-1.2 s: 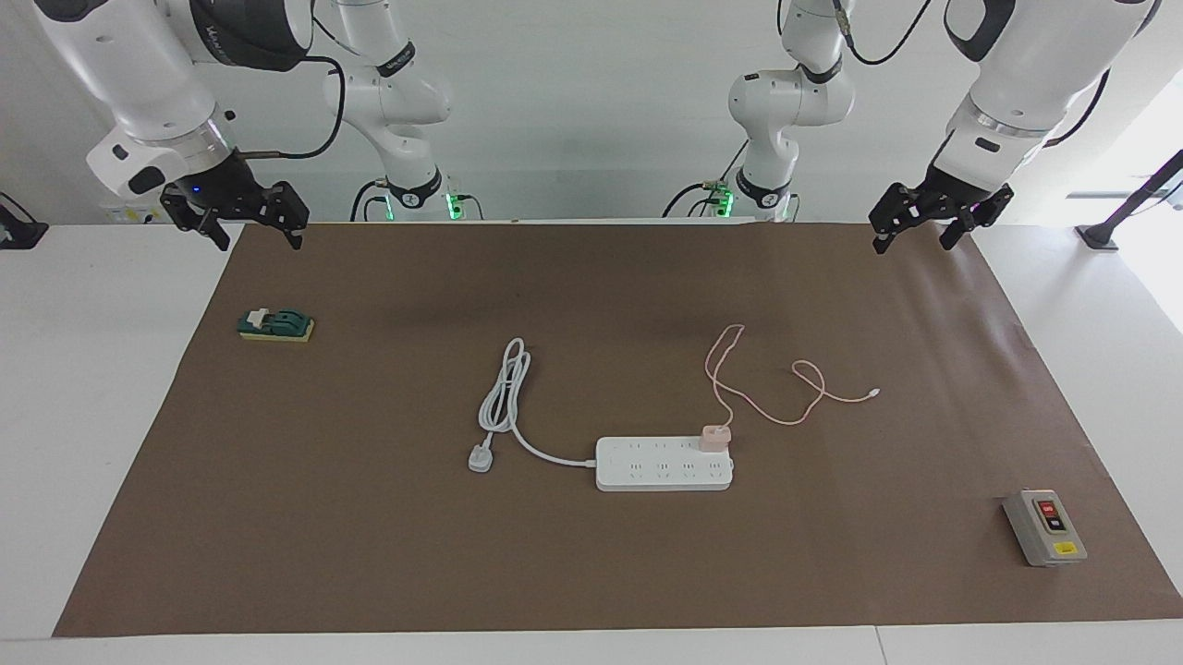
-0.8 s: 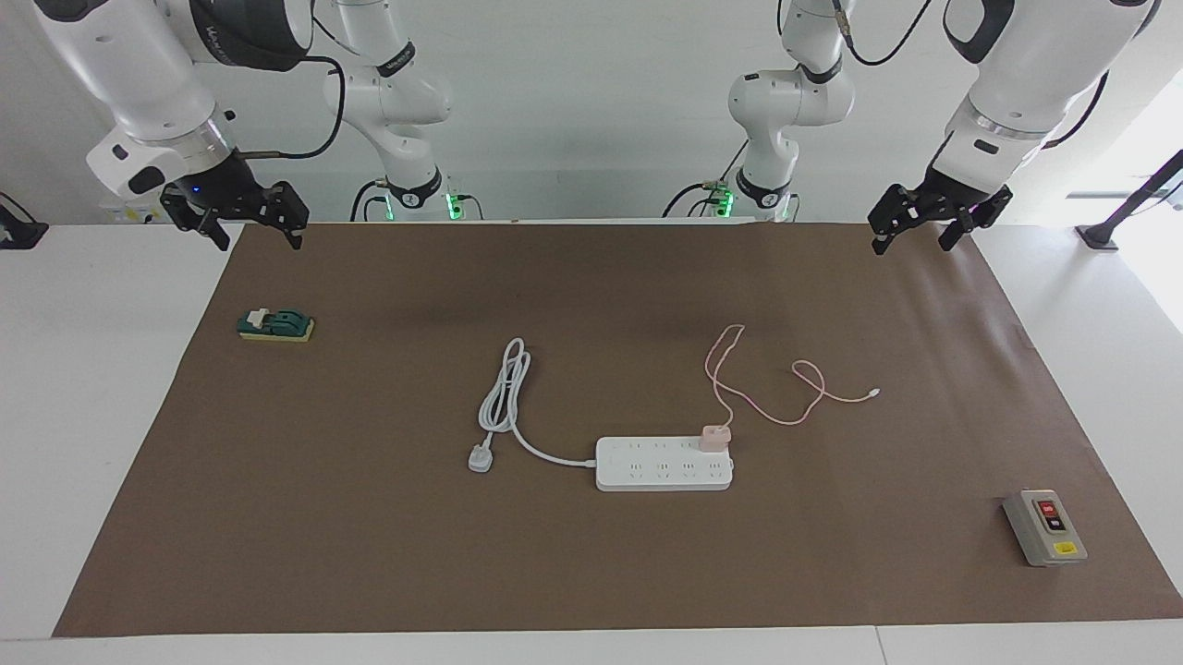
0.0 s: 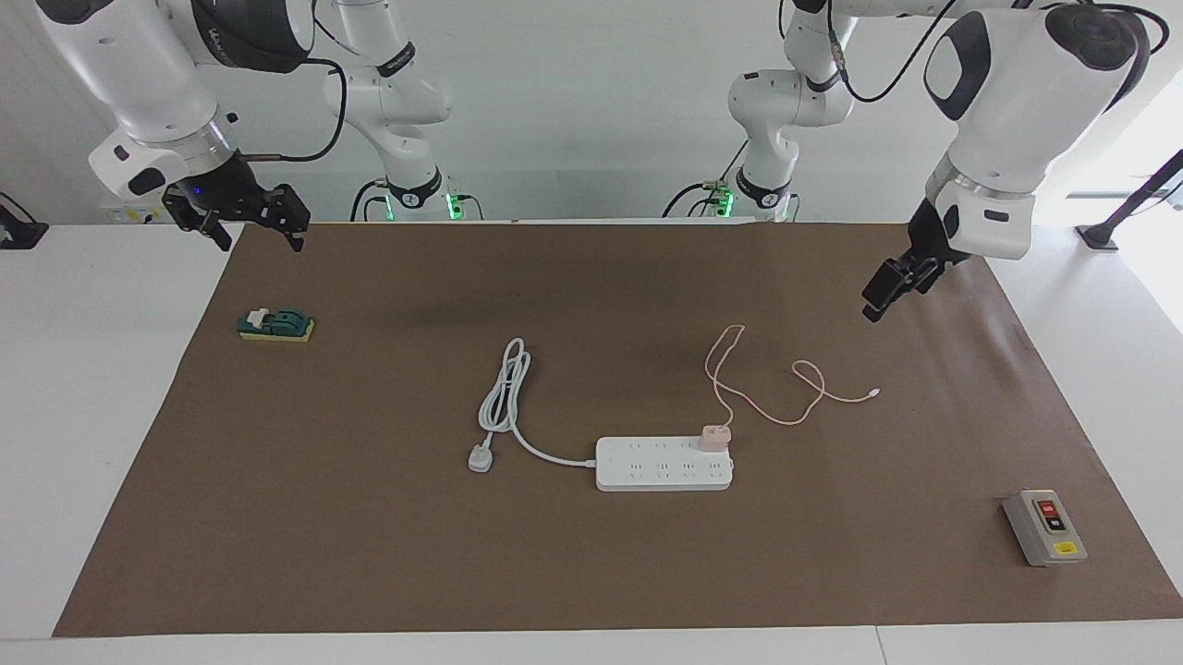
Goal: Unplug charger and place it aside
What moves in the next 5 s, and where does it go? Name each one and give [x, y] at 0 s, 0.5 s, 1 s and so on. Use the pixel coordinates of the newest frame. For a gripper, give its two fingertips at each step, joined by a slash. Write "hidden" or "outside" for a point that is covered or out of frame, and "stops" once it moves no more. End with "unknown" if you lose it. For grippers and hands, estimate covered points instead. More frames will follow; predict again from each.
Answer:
pink charger with cable: [715, 438] [715, 438] [715, 438] [715, 438] [715, 438] [715, 438] [715, 438] [716, 438] [717, 440] [727, 427] [756, 389]
robot's left gripper: [859, 352]/[889, 315] [799, 417]/[804, 367] [797, 477]/[781, 425] [760, 481]/[742, 431] [737, 476]/[720, 426] [728, 469]/[713, 420] [723, 466]/[709, 417] [718, 455]/[711, 433] [717, 452]/[712, 436] [722, 442]/[719, 425] [758, 359]/[768, 345]
robot's right gripper: [251, 251]/[314, 254] [381, 304]/[429, 319] [505, 345]/[533, 380] [584, 382]/[596, 431] [613, 425]/[620, 478] [618, 432]/[626, 484] stops

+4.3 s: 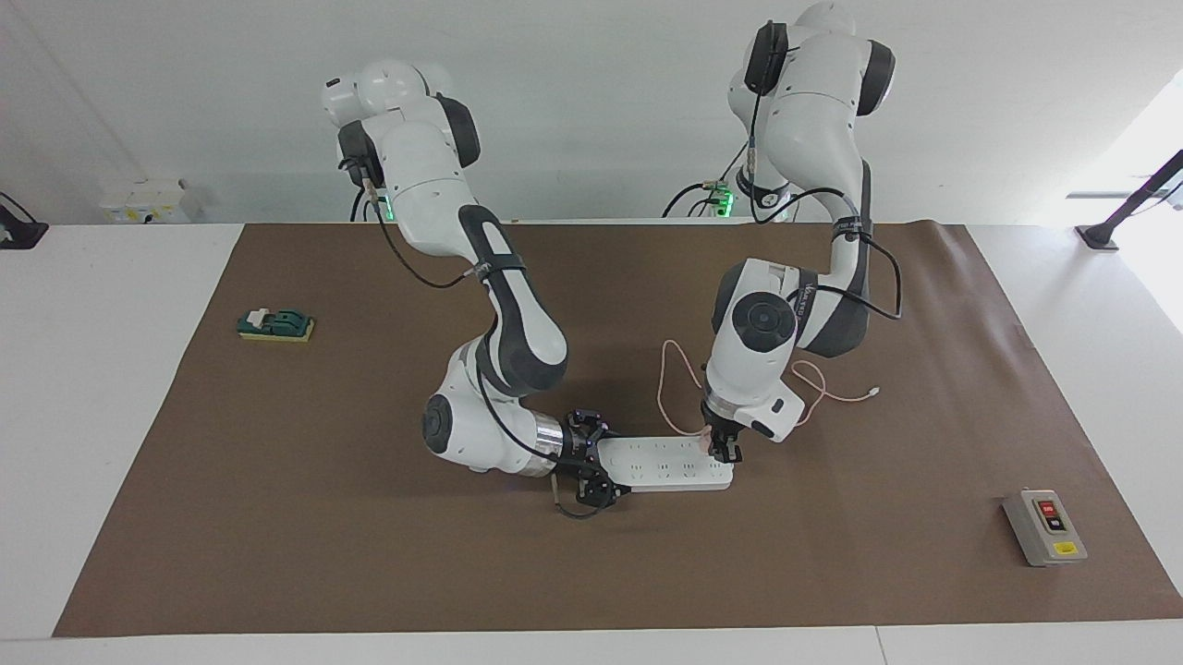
pink charger with cable: [717, 440] [747, 402] [776, 364] [854, 379] [888, 389] stops
robot's left gripper: [717, 451]/[713, 435] [756, 375]/[760, 358] [804, 364]/[820, 356] [868, 390]/[884, 386] [909, 381]/[952, 373] [975, 334]/[1026, 324] [986, 289]/[1034, 269] [959, 238]/[1016, 224] [899, 232]/[960, 223] [893, 223]/[954, 215] [885, 221]/[947, 213]
robot's right gripper: [615, 441]/[625, 488] [616, 441]/[625, 488] [625, 437]/[636, 486] [605, 424]/[616, 475] [528, 380]/[545, 431] [432, 349]/[471, 385] [313, 336]/[369, 350] [216, 315]/[285, 313] [187, 237]/[262, 233] [206, 241]/[277, 236] [205, 241]/[276, 237]

